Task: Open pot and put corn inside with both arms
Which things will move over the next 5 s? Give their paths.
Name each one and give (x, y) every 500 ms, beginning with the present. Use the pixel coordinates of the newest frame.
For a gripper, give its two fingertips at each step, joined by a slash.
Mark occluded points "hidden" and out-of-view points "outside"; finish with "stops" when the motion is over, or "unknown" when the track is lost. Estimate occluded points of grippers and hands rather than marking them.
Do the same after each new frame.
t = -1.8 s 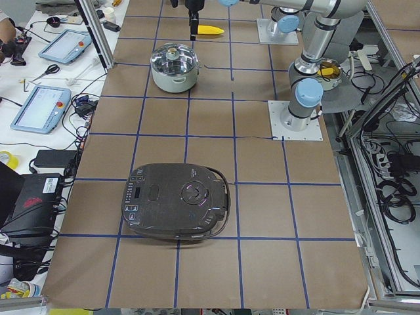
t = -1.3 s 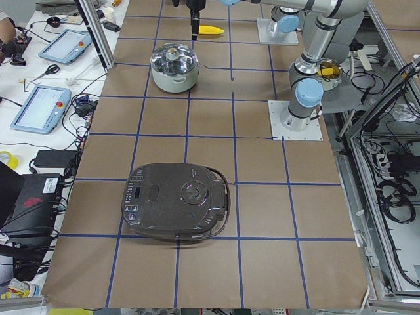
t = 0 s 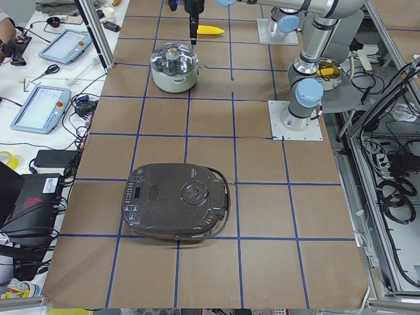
glass pot lid: (174, 58) (174, 58) (174, 58) (174, 58) (174, 58) (174, 58) (172, 59) (169, 59) (171, 76) (177, 107) (181, 121)
robot's left gripper: (194, 46)/(194, 33) (192, 46)/(193, 33) (183, 40)/(184, 28) (173, 47)/(174, 35) (170, 56)/(170, 45) (171, 60)/(171, 50) (173, 59)/(173, 53) (170, 52)/(170, 45) (168, 74)/(168, 67) (174, 112)/(174, 104) (180, 131)/(180, 123)

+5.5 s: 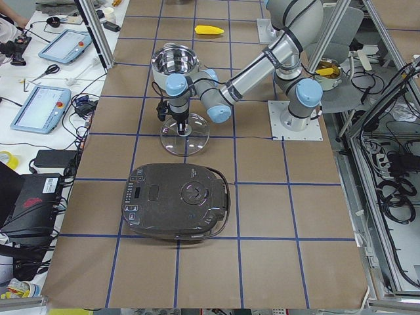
yellow corn cob: (209, 30) (209, 30) (209, 30) (209, 31) (209, 31) (205, 26) (197, 25) (186, 24) (175, 24) (173, 36) (172, 49)
robot's left gripper: (183, 134)/(183, 126) (183, 136)/(183, 125) (178, 119)/(179, 103) (181, 61)/(181, 47) (189, 40)/(189, 26) (187, 46)/(188, 33) stops
robot's right gripper: outside (193, 7)/outside (201, 29)/(203, 22) (205, 39)/(207, 31) (205, 38)/(206, 34) (204, 35)/(204, 32) (193, 26)/(193, 24) (179, 25)/(179, 24) (172, 34)/(172, 33) (168, 48)/(168, 47) (169, 60)/(169, 59)

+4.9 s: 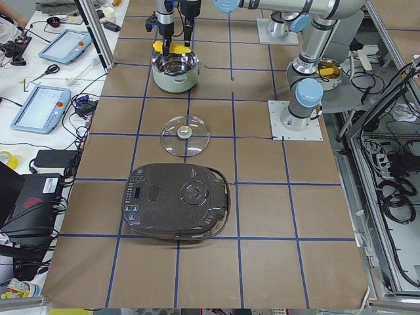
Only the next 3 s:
yellow corn cob: (172, 48) (175, 55) (175, 60) (174, 65) (174, 69) stops
robot's right gripper: (168, 58)/(169, 58) (171, 66)/(172, 64) (171, 68)/(171, 60) (168, 53)/(169, 44) (171, 7)/outside outside outside

